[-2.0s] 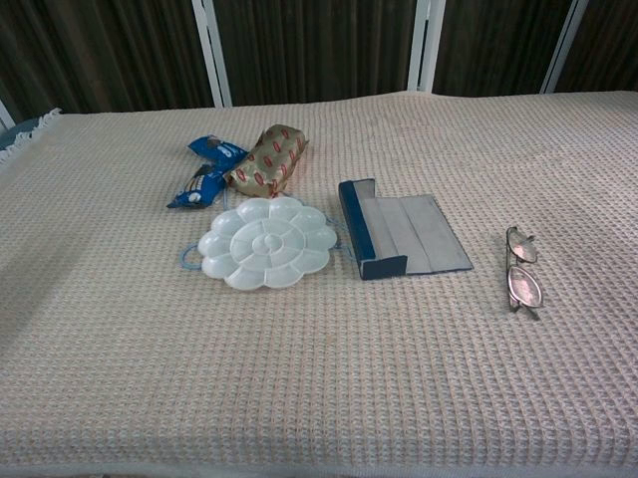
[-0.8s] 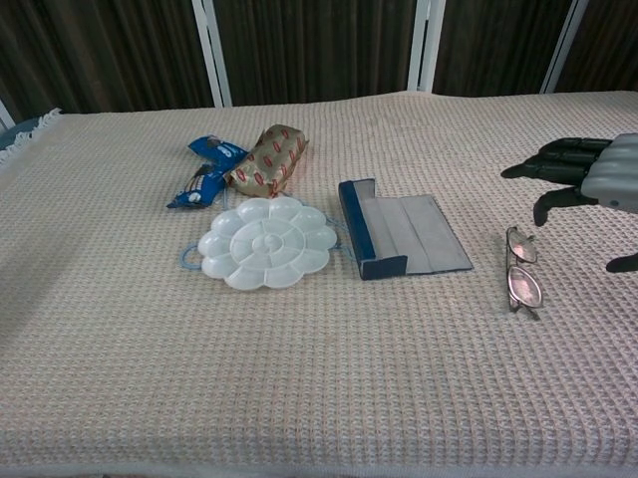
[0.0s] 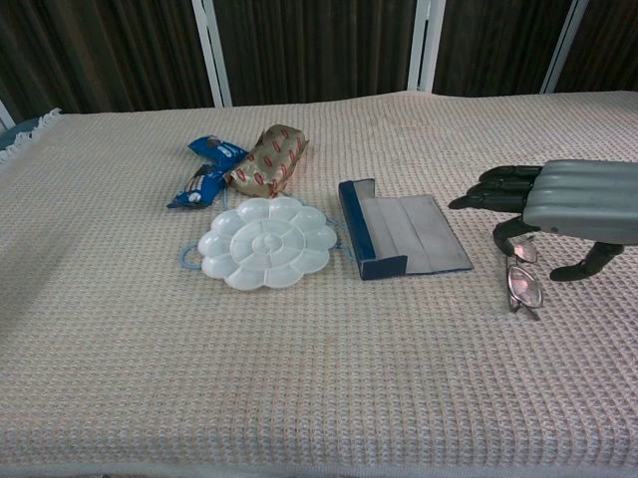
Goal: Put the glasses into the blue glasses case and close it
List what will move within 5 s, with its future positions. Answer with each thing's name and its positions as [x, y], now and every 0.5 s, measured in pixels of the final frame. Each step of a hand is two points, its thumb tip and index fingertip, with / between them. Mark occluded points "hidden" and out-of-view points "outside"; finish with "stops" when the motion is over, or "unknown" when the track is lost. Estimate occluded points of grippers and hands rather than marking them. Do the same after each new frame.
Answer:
metal-framed glasses: [523, 271] [532, 275] [542, 276] [501, 219] [444, 200] [420, 209] [409, 223] [392, 239] [392, 236] [383, 236] [381, 237]
blue glasses case: [400, 231] [400, 231] [400, 231] [400, 231] [400, 231] [400, 231] [400, 233] [394, 245] [392, 249] stops
five-fingered robot hand: [552, 276]/[510, 254] [547, 277]/[525, 263] [545, 271]/[541, 266] [504, 216]/[501, 211] [446, 197]/[443, 193] [422, 205]/[418, 201] [410, 219]/[406, 215] [392, 233]/[388, 229] [392, 230]/[388, 226] [400, 238]/[345, 214] [401, 232]/[307, 189]

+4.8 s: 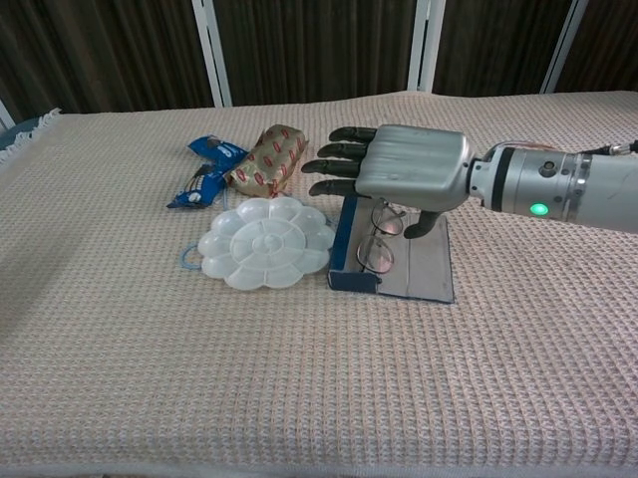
metal-framed glasses: [381, 237] [381, 237] [376, 236] [370, 236] [362, 238] [358, 240] stops
five-fingered robot hand: [406, 234]/[311, 192] [393, 230]/[302, 183] [377, 231]/[290, 181] [365, 230]/[279, 179] [355, 229]/[268, 176] [374, 227]/[286, 166] [426, 245]/[369, 198] [470, 261]/[443, 232] [463, 267]/[441, 246] [455, 270]/[435, 255] [448, 269]/[423, 255]

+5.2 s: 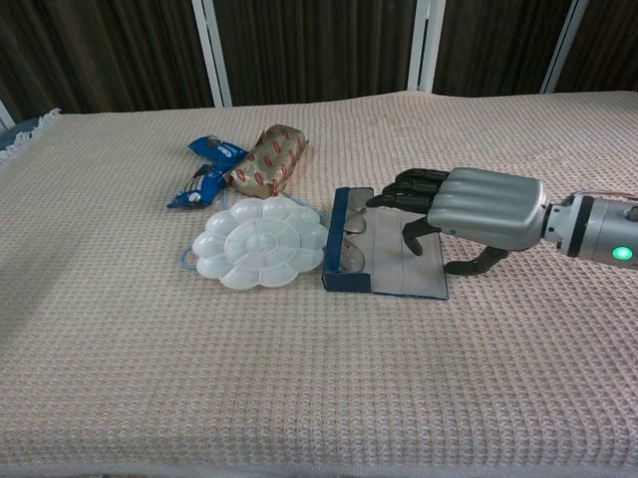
metal-framed glasses: [352, 239] [342, 235] [331, 232] [324, 230] [323, 230] [339, 233] [390, 253] [441, 281] [446, 287] [433, 276] [418, 265]
blue glasses case: [383, 246] [372, 243] [359, 239] [348, 235] [343, 233] [358, 238] [413, 260] [460, 289] [452, 287] [435, 277] [421, 267]
white flower-shaped paint palette: [260, 243] [251, 242] [240, 241] [233, 240] stops
five-fingered robot hand: [446, 268]/[419, 253] [435, 266]/[408, 249] [420, 254]/[397, 241] [402, 238]/[382, 227] [391, 236]/[380, 228] [409, 247]/[399, 240] [471, 277]/[458, 268] [521, 305]/[509, 295] [497, 286]/[492, 277] [457, 267]/[453, 257] [435, 255]/[420, 239]

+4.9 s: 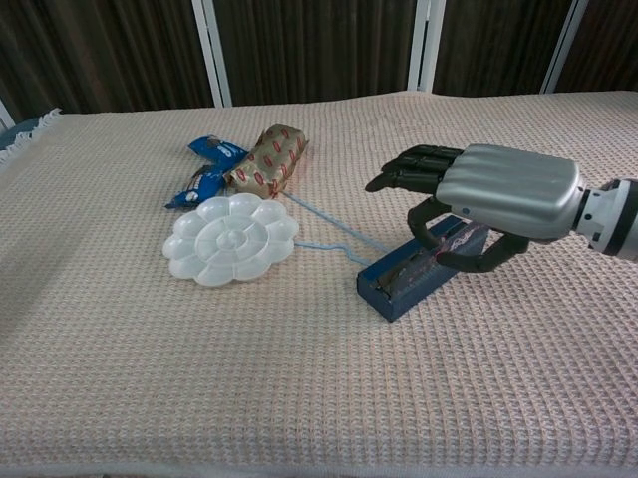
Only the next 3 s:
five-fingered robot hand: [438, 258]/[435, 248] [423, 242]/[362, 205] [422, 241]/[350, 179] [470, 276]/[380, 196] [461, 283]/[377, 227] [456, 279]/[403, 244] [452, 274]/[382, 229]

